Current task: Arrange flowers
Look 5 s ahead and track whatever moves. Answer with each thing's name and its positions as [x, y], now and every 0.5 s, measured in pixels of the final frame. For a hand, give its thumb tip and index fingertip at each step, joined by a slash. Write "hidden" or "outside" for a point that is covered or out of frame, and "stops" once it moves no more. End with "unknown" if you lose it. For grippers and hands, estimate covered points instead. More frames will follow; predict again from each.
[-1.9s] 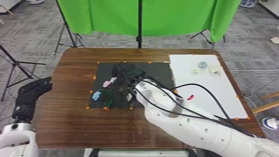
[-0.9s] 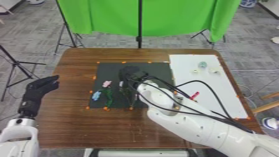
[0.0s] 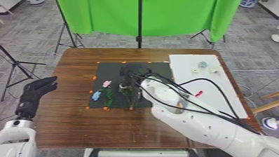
small cream flower head: [195, 71] hidden [195, 71] hidden [190, 65] [155, 62] [138, 74] [135, 83] [135, 91] [137, 94] [138, 93]
left robot hand: [57, 85]/[57, 77] [53, 85]/[53, 77] [53, 86]/[54, 78] [54, 87]/[55, 79] [54, 87]/[54, 79] [55, 87]/[55, 79] [56, 88]/[57, 80] [57, 89]/[58, 81] [58, 89]/[59, 81] [57, 89]/[58, 82] [55, 90]/[56, 82]
right robot hand: [123, 85]/[121, 73] [156, 62]/[163, 51] [186, 68]/[194, 60] [191, 74]/[196, 67] [190, 66]/[192, 61] [157, 64]/[158, 58] [140, 76]/[140, 70] [136, 85]/[137, 79] [133, 88]/[135, 80] [154, 75]/[159, 66] [188, 53]/[199, 45]

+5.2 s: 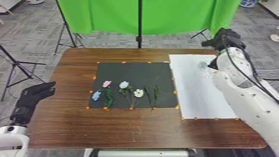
large cream flower head: [214, 69] [214, 69] [214, 69] [204, 69] [174, 72] [143, 74] [148, 82] [152, 87] [153, 86] stops
right robot hand: [202, 44]/[215, 37] [209, 64]/[219, 57] [214, 72]/[220, 65] [204, 71]/[207, 65] [176, 73]/[175, 67] [148, 75]/[143, 68] [153, 81]/[147, 74] [156, 85]/[149, 78] [157, 82]/[151, 73] [166, 59]/[168, 51] [184, 55]/[193, 46]

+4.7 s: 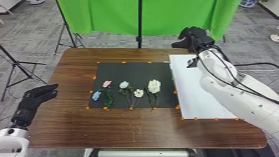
round teal flower head: hidden [202, 65] [197, 68] [188, 73] [183, 76] [182, 79] [182, 81] [181, 83] [176, 79] [166, 89] [162, 98]
right robot hand: [172, 45]/[179, 37] [193, 61]/[203, 53] [194, 66]/[200, 59] [194, 66]/[195, 60] [192, 69]/[191, 63] [187, 76]/[187, 69] [182, 83]/[184, 74] [180, 85]/[181, 79] [178, 82]/[176, 77] [170, 91]/[166, 86] [168, 94]/[163, 89]

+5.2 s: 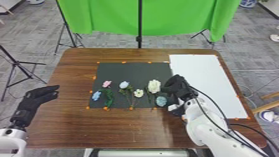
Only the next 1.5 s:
left robot hand: [58, 94]/[59, 86] [58, 94]/[60, 86] [62, 89]/[63, 81] [69, 82]/[69, 74]
right robot hand: [168, 94]/[162, 89] [178, 76]/[175, 65] [191, 65]/[193, 55] [198, 75]/[202, 68]

